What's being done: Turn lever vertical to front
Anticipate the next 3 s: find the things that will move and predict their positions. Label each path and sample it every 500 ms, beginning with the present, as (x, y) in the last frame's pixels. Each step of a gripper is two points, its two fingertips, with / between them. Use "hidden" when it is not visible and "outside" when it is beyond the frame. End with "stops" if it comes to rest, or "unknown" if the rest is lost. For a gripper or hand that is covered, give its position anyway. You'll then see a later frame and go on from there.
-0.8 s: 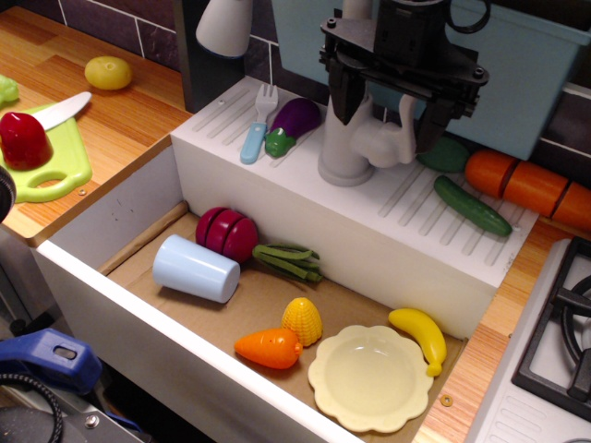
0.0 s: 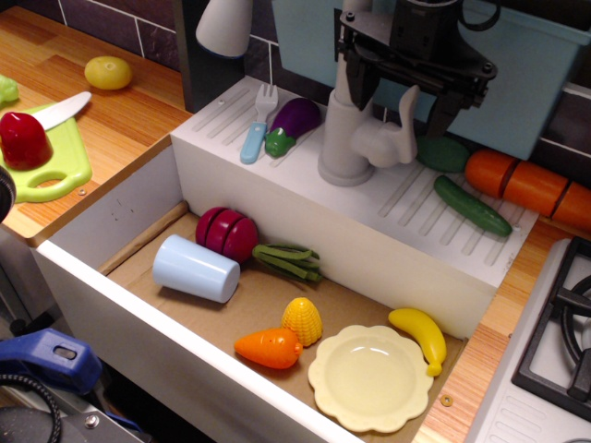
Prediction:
grey faucet lever: (394, 137) (394, 137) (394, 137) (393, 138) (387, 146) (380, 158) (376, 166)
black robot gripper: (359, 110)/(431, 138) (377, 104)/(444, 132) (387, 111)/(424, 127) (389, 116)/(413, 127) (376, 140)/(400, 147) (360, 178)/(383, 182) (351, 205)/(372, 208)

